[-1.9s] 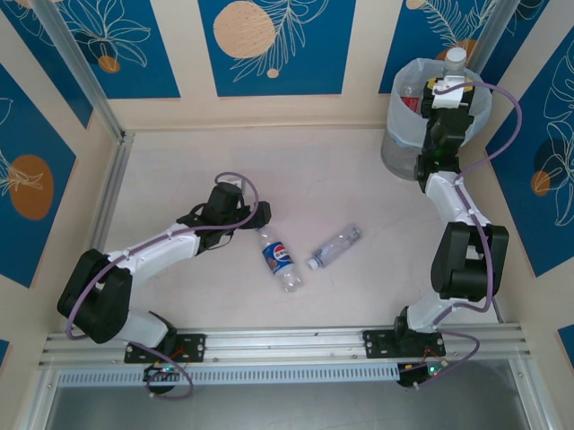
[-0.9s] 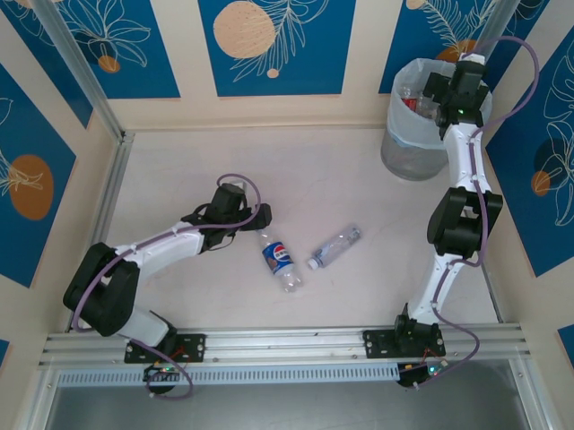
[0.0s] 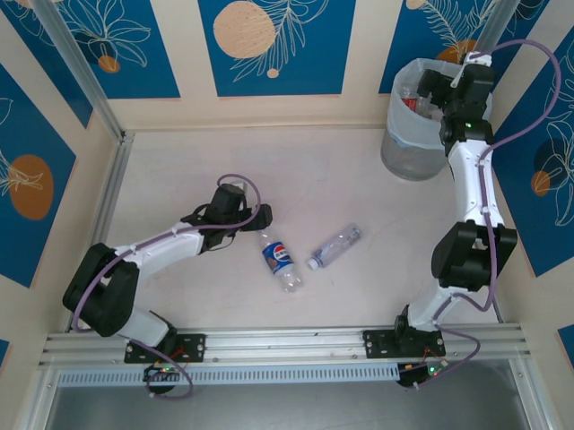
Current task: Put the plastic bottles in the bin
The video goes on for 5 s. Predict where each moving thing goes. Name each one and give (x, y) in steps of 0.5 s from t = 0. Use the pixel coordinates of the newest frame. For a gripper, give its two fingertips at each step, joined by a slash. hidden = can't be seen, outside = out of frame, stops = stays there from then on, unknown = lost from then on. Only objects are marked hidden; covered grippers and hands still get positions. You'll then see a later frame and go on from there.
clear bottle with white cap: (335, 246) (335, 246) (335, 246) (335, 246) (335, 246) (335, 246) (335, 246) (335, 245) (340, 243) (344, 241) (351, 225)
robot's left gripper: (238, 216)/(267, 213) (237, 216)/(265, 213) (245, 217)/(273, 216) (256, 235)/(283, 241) (248, 245)/(276, 253) (238, 244)/(267, 250) (234, 244)/(264, 249) (232, 243)/(262, 248) (233, 245)/(263, 250) (240, 245)/(269, 248) (247, 239)/(277, 239)
robot's right gripper: (432, 75)/(468, 86) (417, 91)/(447, 104) (383, 138)/(407, 155) (355, 180)/(379, 197) (344, 208)/(364, 234) (337, 227)/(353, 255) (327, 234)/(342, 256) (328, 239)/(339, 256) (333, 242)/(342, 256) (340, 236)/(348, 249) (345, 223)/(354, 234)

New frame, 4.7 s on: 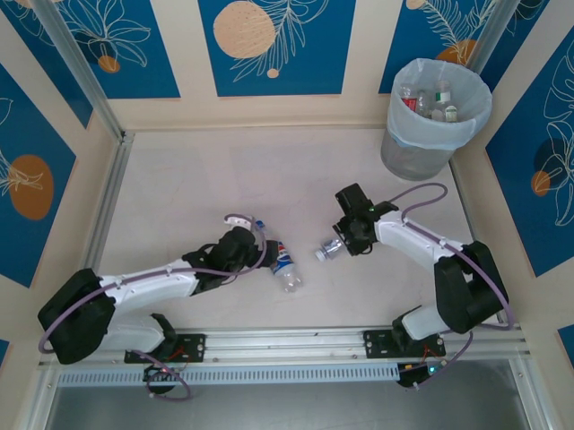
clear bottle with white cap: (345, 240) (354, 215) (369, 180) (391, 121) (422, 84) (438, 79) (433, 86) (419, 96) stops
robot's left gripper: (243, 243)/(272, 245) (252, 230)/(282, 230) (255, 227)/(285, 226) (252, 230)/(282, 228) (248, 232)/(279, 229) (244, 232)/(275, 229) (240, 239)/(271, 234) (239, 246)/(270, 241) (245, 249)/(276, 244) (252, 246)/(283, 242) (248, 241)/(278, 235)
robot's right gripper: (342, 233)/(350, 244) (349, 211)/(357, 222) (365, 173)/(372, 185) (389, 108)/(393, 121) (422, 67)/(423, 82) (435, 72)/(436, 87) (445, 62)/(445, 85) (441, 61)/(442, 95) (448, 58)/(452, 94) (381, 81)/(400, 101) (342, 146)/(365, 152)

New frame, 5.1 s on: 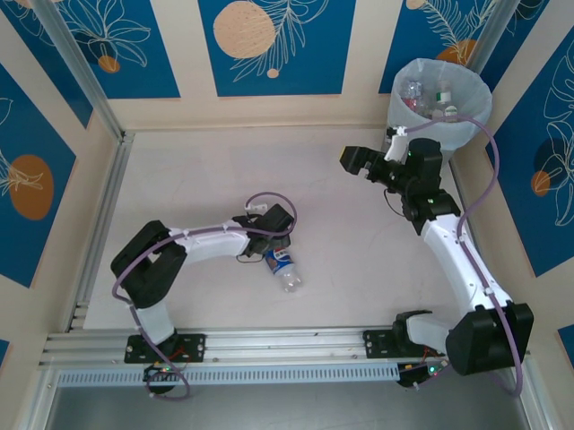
Pepsi bottle with blue cap: (279, 258) (286, 244) (294, 230) (301, 216) (309, 208) (314, 196) (313, 194) (329, 180) (354, 157) (392, 122) (430, 88)
robot's left gripper: (249, 240)/(279, 235) (269, 233)/(286, 230) (280, 224)/(295, 223) (297, 191)/(310, 192) (310, 179)/(321, 182) (313, 167)/(324, 170) (308, 166)/(324, 170) (302, 164)/(320, 168) (250, 175)/(278, 172) (223, 189)/(254, 183) (213, 199)/(245, 192)
robot's right gripper: (343, 151)/(366, 155) (342, 171)/(367, 176) (338, 186)/(361, 190) (327, 200)/(342, 200) (305, 206)/(317, 199) (297, 209)/(304, 206) (298, 206)/(303, 205) (302, 204)/(306, 203) (336, 155)/(342, 156) (382, 111)/(387, 117) (420, 73)/(419, 84)

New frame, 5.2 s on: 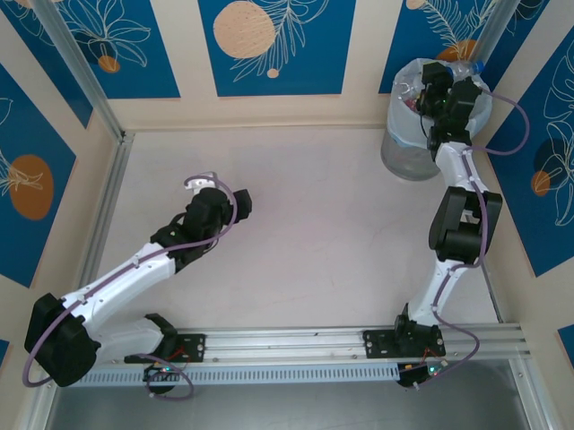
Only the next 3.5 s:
Pepsi bottle with blue cap: (438, 80) (434, 82) (439, 85) (443, 90) (446, 93) stops
robot's left gripper: (209, 202)/(241, 194) (201, 211)/(232, 201) (199, 211)/(230, 200) (197, 211)/(227, 200) (151, 209)/(185, 198) (155, 219)/(187, 215) (171, 210)/(201, 211) (162, 207)/(194, 206)
robot's right gripper: (425, 65)/(422, 81) (443, 50)/(430, 72) (441, 46)/(421, 74) (423, 56)/(407, 86) (387, 83)/(400, 101) (363, 191)/(389, 193) (365, 198)/(393, 198) (360, 197)/(389, 195)

